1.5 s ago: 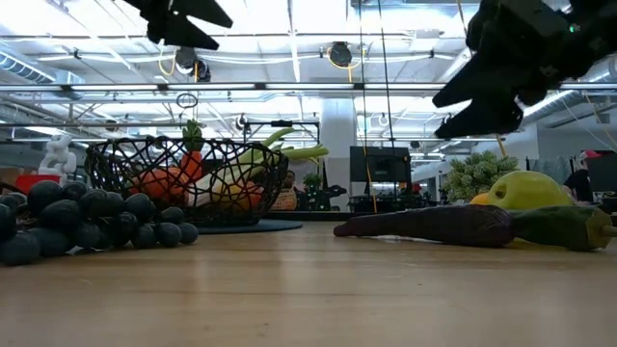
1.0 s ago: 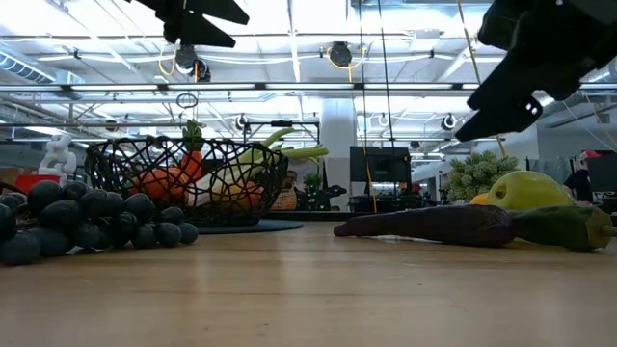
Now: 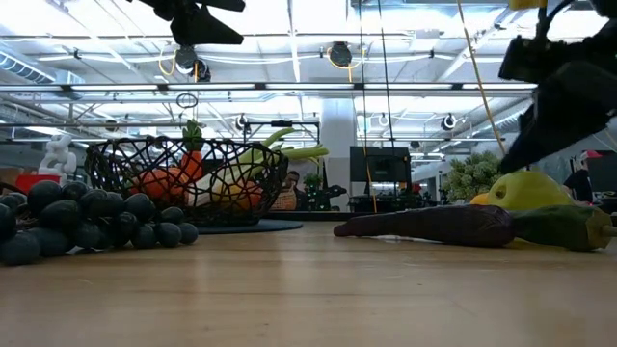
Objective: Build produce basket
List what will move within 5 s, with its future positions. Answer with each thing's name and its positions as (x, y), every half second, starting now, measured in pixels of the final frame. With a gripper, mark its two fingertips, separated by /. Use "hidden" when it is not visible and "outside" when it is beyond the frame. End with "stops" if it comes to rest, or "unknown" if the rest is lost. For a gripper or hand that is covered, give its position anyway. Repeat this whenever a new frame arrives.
green apple: (528, 205) (515, 190) (501, 175) (488, 160) (470, 110) (452, 61) (445, 50) (442, 48) (438, 46) (439, 55) (439, 58)
robot's left gripper: (244, 40)/(245, 10) (244, 39)/(246, 9) (244, 40)/(246, 9) (246, 36)/(249, 4) (247, 35)/(250, 2) (246, 35)/(250, 2) (245, 37)/(247, 1) (245, 34)/outside (246, 25)/outside (247, 23)/outside (249, 31)/outside
robot's right gripper: (505, 164)/(500, 167) (515, 192)/(511, 187) (512, 199)/(511, 196) (475, 146)/(474, 161) (432, 42)/(428, 82) (447, 26)/(430, 59) (440, 15)/(426, 50) outside/(418, 49) (431, 4)/(426, 62) (432, 25)/(427, 66) (435, 43)/(427, 70)

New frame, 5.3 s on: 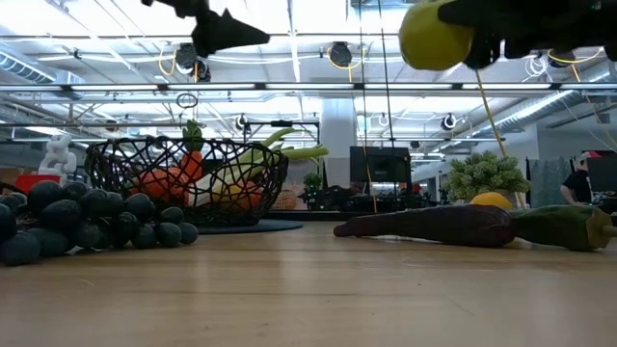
green apple: (436, 35) (407, 0) (402, 3) (402, 4) (401, 4) (401, 4) (403, 0) (405, 0) (405, 0) (404, 0) hidden
robot's left gripper: (270, 39)/outside (321, 35)/outside (329, 28)/outside (329, 19)/outside outside (339, 15)/outside (383, 27)/outside (404, 6)/outside (406, 1)/outside outside outside
robot's right gripper: (437, 14)/(420, 40) outside outside outside outside outside outside outside outside outside outside

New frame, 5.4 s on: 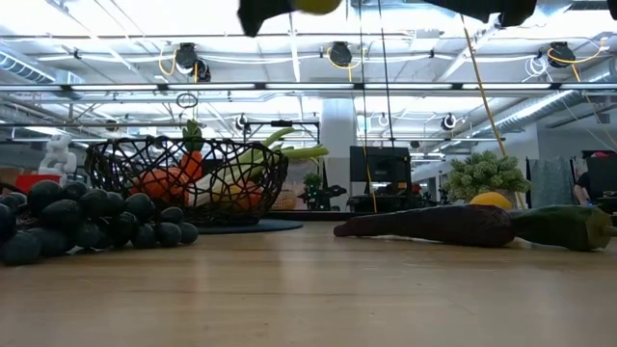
green apple: (315, 0) (266, 25) (226, 46) (218, 69) (197, 153) (191, 187) (193, 188) stops
round red fruit: (160, 188) (160, 188) (160, 188) (157, 186) (143, 175) (140, 172) (142, 175) (145, 177) stops
robot's left gripper: outside (245, 36)/(245, 27) (223, 52)/(224, 54) (216, 64)/(232, 53) (203, 129)/(223, 131) (210, 95)/(228, 86) (228, 55)/(237, 44) (229, 46)/(236, 30) (242, 28)/(250, 5) (250, 19)/outside (256, 8)/outside
robot's right gripper: outside (407, 1)/(412, 6) (394, 48)/(408, 47) (390, 40)/(404, 49) (392, 60)/(405, 69) (386, 71)/(402, 78) (383, 105)/(408, 125) (402, 141)/(433, 168) (476, 164)/(519, 168) (481, 196)/(527, 197) (471, 213)/(515, 217)

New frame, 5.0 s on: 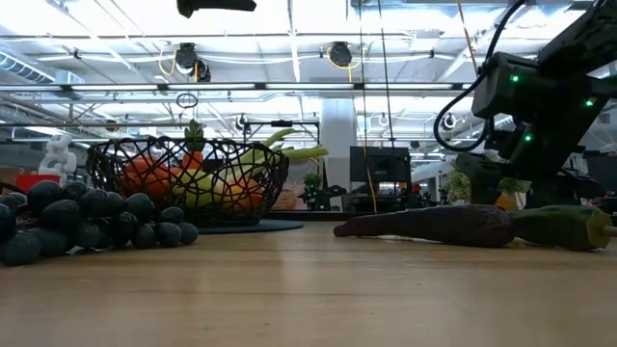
yellow-orange lemon: (495, 210) (496, 210) (462, 189) (445, 137) (429, 94) (425, 73) (420, 52) (417, 39) (416, 34) stops
robot's left gripper: (256, 8)/outside (256, 7)/outside (256, 7)/outside (256, 7)/outside (256, 6)/outside outside outside outside outside stops
robot's right gripper: (471, 213)/(515, 217) (477, 215)/(504, 217) (447, 192)/(468, 200) (436, 141)/(444, 155) (423, 101)/(422, 114) (415, 79)/(410, 81) (413, 78)/(406, 63) (406, 45)/(405, 59) (404, 23)/(405, 57) (405, 34)/(404, 54) (407, 50)/(404, 43)

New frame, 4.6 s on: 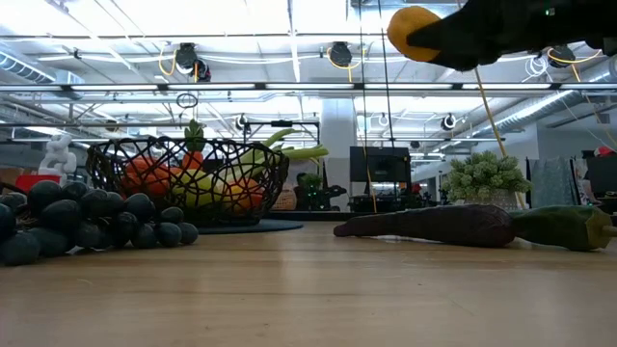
yellow-orange lemon: (416, 34) (418, 31) (416, 38) (416, 35) (420, 26) (421, 26) (420, 29) (419, 26) (395, 0) (269, 0) (191, 33)
robot's left gripper: outside outside outside outside outside (374, 23)/outside (412, 26)/outside (416, 26)/(443, 2) outside outside (211, 38)/(206, 33)
robot's right gripper: (406, 39)/(404, 52) (407, 51)/(403, 42) (405, 32)/(405, 60) (406, 31)/(405, 57) (413, 29)/(404, 42) (412, 38)/(403, 41) (411, 44)/(403, 45) (410, 47)/(404, 53) (410, 54)/(405, 61) (414, 67)/(406, 71) (414, 70)/(407, 73)

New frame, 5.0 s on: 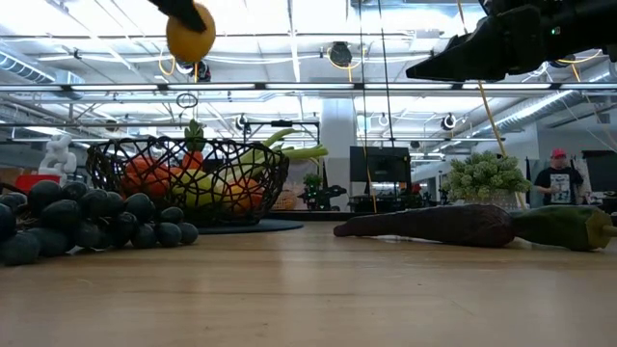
yellow-orange lemon: (191, 33) (221, 109) (244, 176) (242, 183) stops
purple carrot: (436, 226) (436, 226) (436, 226) (436, 226) (436, 226) (436, 226) (431, 164) (425, 87) (425, 25) (432, 5) (441, 0)
robot's left gripper: (211, 38)/(206, 33) (225, 99)/(235, 99) (231, 104)/(249, 100) (245, 83)/(260, 72) (254, 64)/(267, 51) (255, 62)/(267, 49) (256, 60)/(267, 46) (264, 38)/(274, 19) (265, 35)/(274, 13) (265, 31)/(274, 10) (266, 27)/(275, 4)
robot's right gripper: (414, 70)/(407, 73) (413, 66)/(407, 76) (415, 70)/(409, 82) (456, 122)/(443, 147) (431, 182)/(426, 190) (430, 239)/(431, 234) (433, 223)/(433, 223) (423, 127)/(417, 133) (427, 10)/(419, 27) outside/(412, 9) outside/(417, 2)

